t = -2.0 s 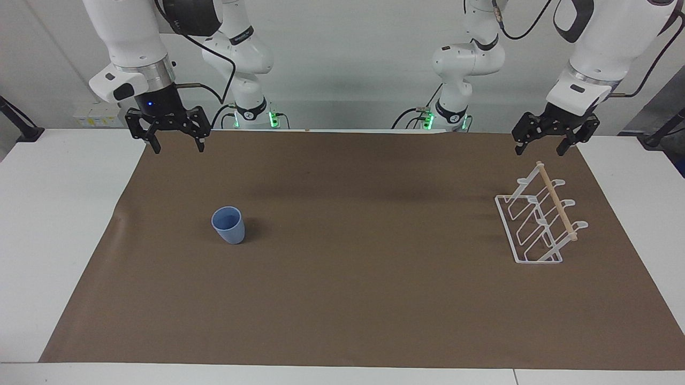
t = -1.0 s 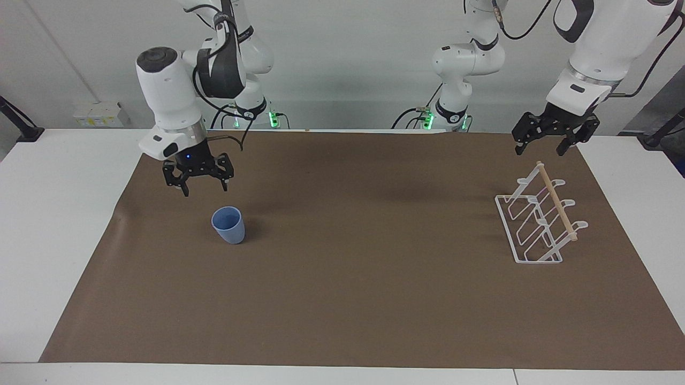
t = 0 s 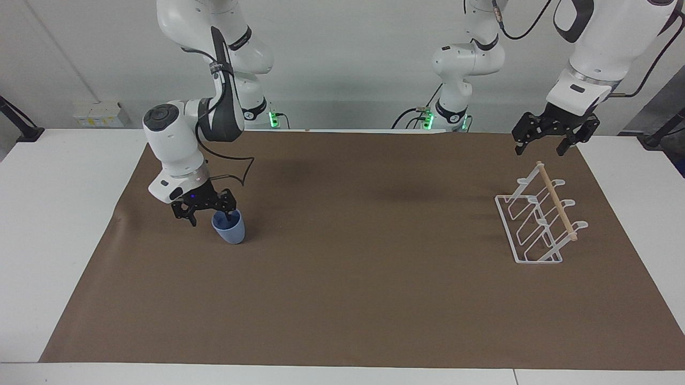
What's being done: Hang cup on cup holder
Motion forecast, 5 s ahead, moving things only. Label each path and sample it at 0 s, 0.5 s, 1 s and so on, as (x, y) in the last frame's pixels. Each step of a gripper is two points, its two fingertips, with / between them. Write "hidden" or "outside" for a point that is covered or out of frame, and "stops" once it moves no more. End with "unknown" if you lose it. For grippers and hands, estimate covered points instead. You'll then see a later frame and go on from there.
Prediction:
blue plastic cup: (228, 225) (228, 225) (228, 225) (228, 224) (224, 219) (247, 180) (312, 162) (365, 147) (402, 132) (420, 124) (420, 124)
robot's left gripper: (520, 152)/(559, 152) (520, 152)/(559, 152) (520, 152)/(559, 152) (520, 152)/(559, 152) (520, 152)/(559, 152) (518, 152)/(556, 152) (500, 147)/(538, 157) (474, 136)/(504, 160) (460, 134)/(480, 162) (451, 134)/(469, 162) (438, 130)/(455, 158)
robot's right gripper: (196, 224)/(229, 219) (196, 225)/(223, 221) (210, 225)/(216, 224) (213, 224)/(214, 224) (198, 197)/(200, 197) (228, 180)/(230, 180) (286, 166)/(288, 166) (352, 150)/(353, 149) (394, 131)/(396, 130) stops

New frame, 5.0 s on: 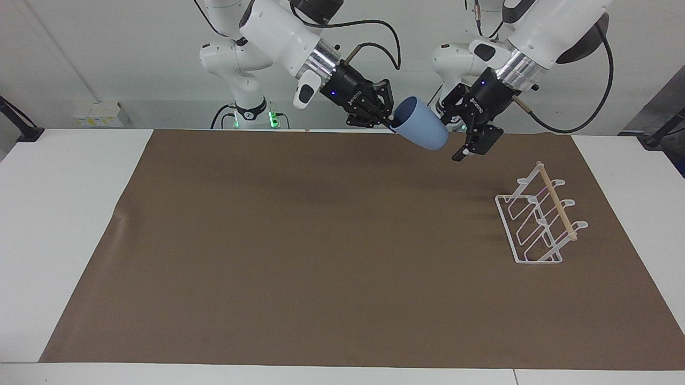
blue plastic cup: (420, 124) (420, 124) (419, 124) (417, 125) (417, 125) (418, 126) (435, 136) (471, 150) (515, 172) (547, 195) (558, 206)
robot's left gripper: (439, 130)/(457, 159) (430, 119)/(446, 147) (428, 120)/(444, 147) (417, 126)/(429, 150) (418, 127)/(429, 149) (419, 128)/(430, 149) (436, 137)/(449, 157) (477, 147)/(490, 166) (527, 163)/(543, 182) (555, 185)/(569, 206) (573, 200)/(586, 221)
robot's right gripper: (398, 129)/(400, 128) (398, 130)/(399, 129) (397, 130)/(399, 129) (397, 131)/(398, 130) (396, 131)/(398, 130) (387, 136)/(406, 120) (355, 149)/(382, 129) (251, 174)/(285, 162) (190, 170)/(228, 167) (174, 166)/(213, 164) (177, 165)/(216, 164)

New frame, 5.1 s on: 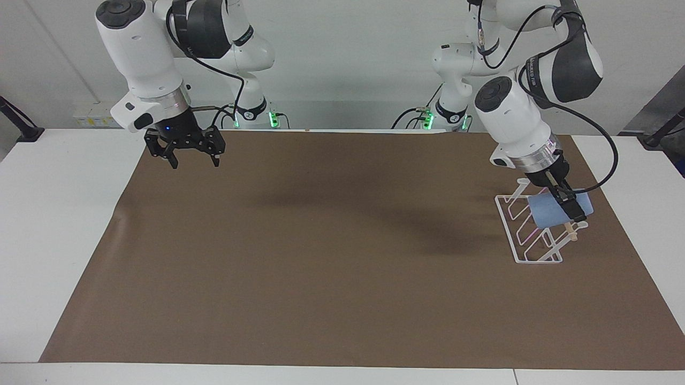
blue plastic cup: (560, 207) (569, 218) (567, 221) (567, 219) (568, 214) (568, 213) (532, 230) stops
robot's left gripper: (578, 202)/(591, 223) (580, 209)/(590, 232) (577, 209)/(586, 232) (580, 204)/(589, 226) (579, 200)/(589, 221) (578, 201)/(587, 222) (577, 197)/(589, 223) (578, 192)/(593, 217) (562, 175)/(587, 197) (531, 154)/(568, 167) (507, 147)/(544, 153)
robot's right gripper: (178, 165)/(216, 164) (182, 164)/(220, 163) (183, 160)/(221, 161) (174, 159)/(211, 161) (166, 159)/(202, 160) (157, 159)/(194, 160) stops

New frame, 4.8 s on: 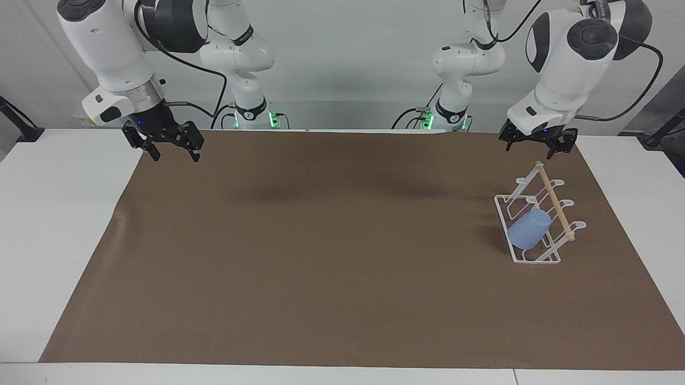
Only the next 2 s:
robot's left gripper: (510, 148)/(548, 155) (505, 144)/(543, 151) (526, 140)/(564, 146) (541, 136)/(580, 141) (549, 134)/(588, 139)

